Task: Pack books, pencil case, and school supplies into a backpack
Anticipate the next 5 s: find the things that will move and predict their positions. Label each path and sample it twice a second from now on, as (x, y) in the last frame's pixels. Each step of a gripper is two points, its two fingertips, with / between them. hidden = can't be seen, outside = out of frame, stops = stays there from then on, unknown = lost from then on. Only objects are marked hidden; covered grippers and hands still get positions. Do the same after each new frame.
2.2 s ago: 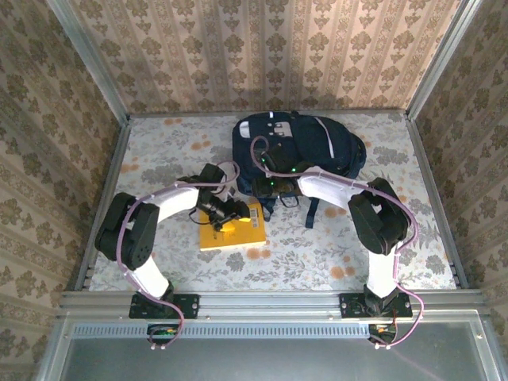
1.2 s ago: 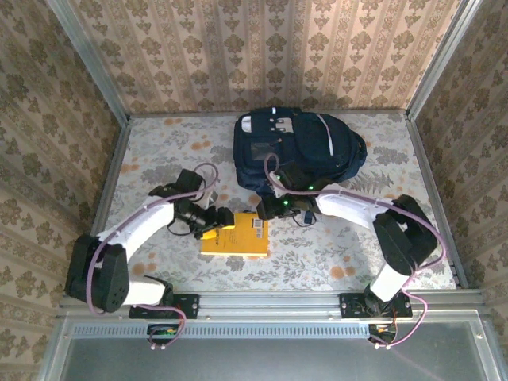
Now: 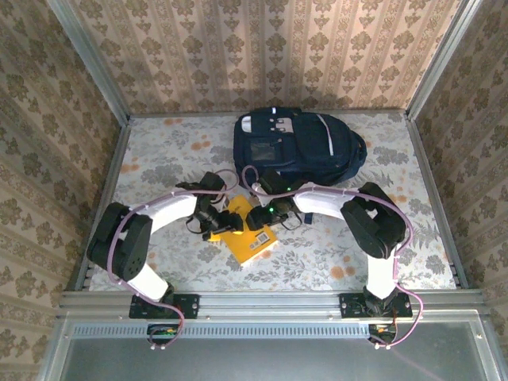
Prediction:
yellow book: (245, 229) (248, 230) (248, 230) (248, 229) (251, 224) (254, 218) (258, 210) (261, 184) (264, 180) (263, 169) (257, 135)
left gripper: (242, 233)/(222, 238) (245, 227)/(225, 233) (244, 228)/(225, 234) (243, 227)/(225, 233) (241, 221)/(224, 228) (239, 215)/(224, 222) (238, 206)/(226, 213) (244, 177)/(240, 183) (253, 174)/(251, 178) (251, 165)/(250, 169) (245, 135)/(245, 141)
right gripper: (248, 221)/(252, 230) (254, 223)/(258, 231) (258, 229)/(262, 238) (249, 219)/(253, 228) (250, 214)/(254, 222) (252, 210)/(255, 217) (253, 202)/(256, 208) (259, 181)/(261, 185) (264, 176)/(266, 180) (270, 171)/(271, 175) (281, 161)/(283, 167)

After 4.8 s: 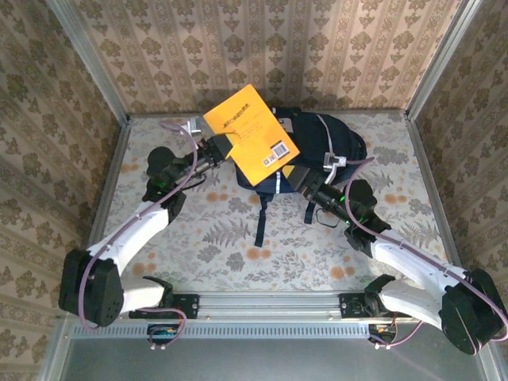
yellow book: (252, 135) (268, 134) (275, 137) (310, 146) (344, 155) (360, 159) (342, 164) (333, 168) (327, 174) (331, 177) (342, 175)
navy blue backpack: (297, 149) (297, 149) (297, 149) (295, 150) (294, 150) (263, 158) (245, 167) stops
left gripper: (240, 136)/(240, 141) (256, 135)/(256, 141) (259, 133)/(259, 139) (280, 144)/(280, 149) (302, 154)/(300, 159) (256, 152)/(245, 161) (277, 149)/(275, 158) (282, 167)/(275, 175) (281, 171)/(276, 179) (273, 165)/(270, 171) (263, 129)/(262, 135)
right gripper: (283, 167)/(286, 174) (277, 147)/(279, 153) (283, 152)/(283, 157) (309, 166)/(310, 171) (336, 179)/(336, 184) (348, 183)/(348, 189) (337, 187)/(337, 192) (331, 189)/(331, 194) (327, 193)/(327, 197) (329, 195)/(329, 200) (337, 194)/(337, 198)

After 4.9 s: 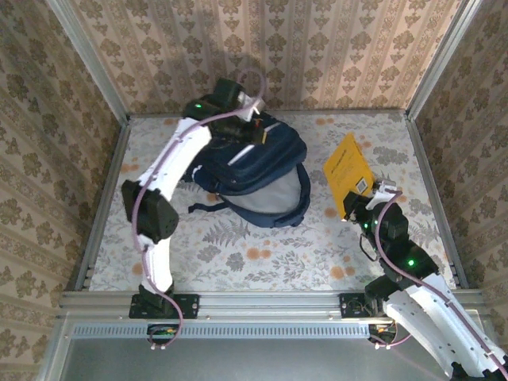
yellow book: (348, 175) (318, 174) (305, 181) (291, 169) (282, 167) (272, 165) hidden hidden hidden hidden hidden
navy blue backpack: (248, 167) (246, 169) (247, 165) (248, 164) (248, 163) (248, 162) (250, 165) (251, 166) (250, 164) (253, 170) (260, 179)
left gripper: (266, 132)/(264, 138) (251, 117)/(251, 121) (256, 115)/(255, 120) (256, 114)/(256, 119) (255, 112)/(254, 117) (255, 112)/(254, 117) (260, 114)/(259, 118) (262, 114)/(261, 119) (256, 112)/(255, 117) (263, 121)/(262, 126) (303, 163)/(300, 171)
right gripper: (342, 195)/(342, 200) (319, 187)/(319, 192) (314, 187)/(314, 191) (301, 175)/(301, 179) (292, 173)/(292, 178) (282, 171)/(282, 176) (267, 165)/(267, 170) (257, 159)/(256, 166) (274, 151)/(264, 167) (319, 174)/(306, 187) (329, 176)/(321, 187)

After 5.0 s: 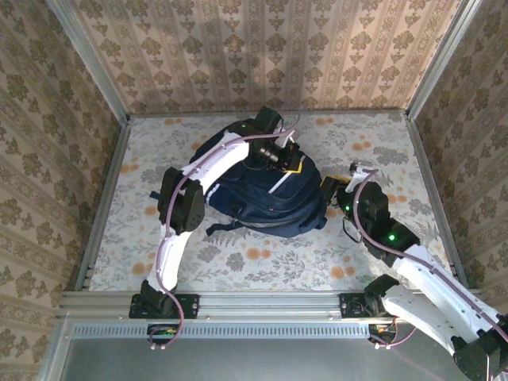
navy blue backpack: (260, 179) (267, 173) (271, 170) (271, 170) (271, 170) (271, 170) (271, 170) (273, 168) (275, 165) stops
left gripper: (303, 163)/(300, 171) (295, 148)/(288, 158) (271, 139)/(262, 149) (240, 141)/(231, 151) (237, 145)/(228, 155) (233, 144)/(224, 155) (233, 144)/(225, 155) (229, 152)/(220, 163) (225, 159)/(214, 172) (224, 168)/(211, 182) (235, 178)/(222, 190)
right gripper: (329, 176)/(321, 187) (303, 198)/(298, 209) (280, 213)/(278, 223) (263, 216)/(260, 225) (250, 217)/(246, 225) (287, 210)/(284, 218) (268, 221)/(267, 230) (271, 215)/(270, 222) (275, 209)/(273, 214) (278, 204)/(276, 208) (282, 204)/(280, 208)

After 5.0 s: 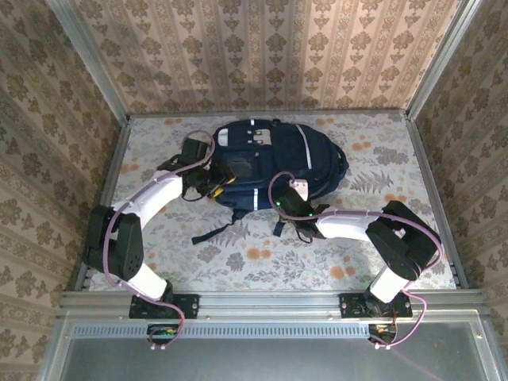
left gripper: (235, 178)/(222, 190) (231, 178)/(225, 185) (229, 179)/(225, 183) (228, 178)/(224, 182) (227, 176)/(223, 181) (226, 169)/(222, 174) (223, 155)/(220, 159) (222, 148)/(217, 154) (229, 172)/(223, 181) (242, 186)/(237, 194) (241, 189)/(238, 194)
right gripper: (282, 204)/(280, 208) (300, 201)/(299, 206) (300, 203)/(300, 210) (298, 207)/(298, 214) (300, 209)/(300, 215) (299, 212)/(299, 219) (293, 220)/(293, 227) (282, 224)/(283, 231) (259, 219)/(261, 226) (252, 215)/(254, 222) (257, 216)/(258, 224)

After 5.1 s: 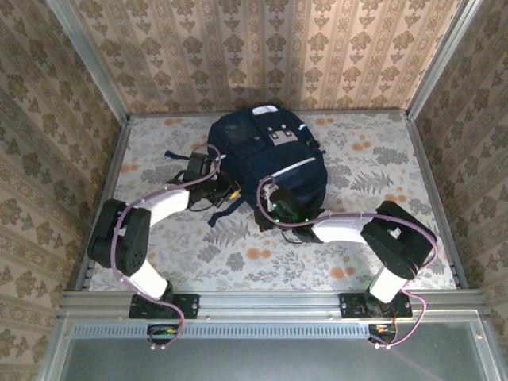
navy blue backpack: (270, 162) (269, 162) (268, 161) (266, 160) (265, 159) (263, 157) (262, 157) (261, 157) (261, 157) (266, 159) (260, 157)
left gripper: (240, 190)/(237, 194) (239, 190)/(236, 194) (236, 180)/(230, 186) (233, 170)/(225, 178) (231, 165)/(222, 175) (237, 183)/(227, 195) (232, 185)/(226, 193) (228, 187)/(225, 191) (225, 185)/(223, 190) (211, 181)/(209, 184) (228, 186)/(220, 197)
right gripper: (258, 217)/(260, 224) (274, 221)/(275, 229) (266, 218)/(267, 225) (258, 214)/(260, 221) (249, 210)/(251, 217) (238, 206)/(240, 213) (245, 209)/(246, 215) (252, 211)/(253, 217) (269, 206)/(270, 212) (290, 205)/(291, 210) (259, 206)/(260, 213)

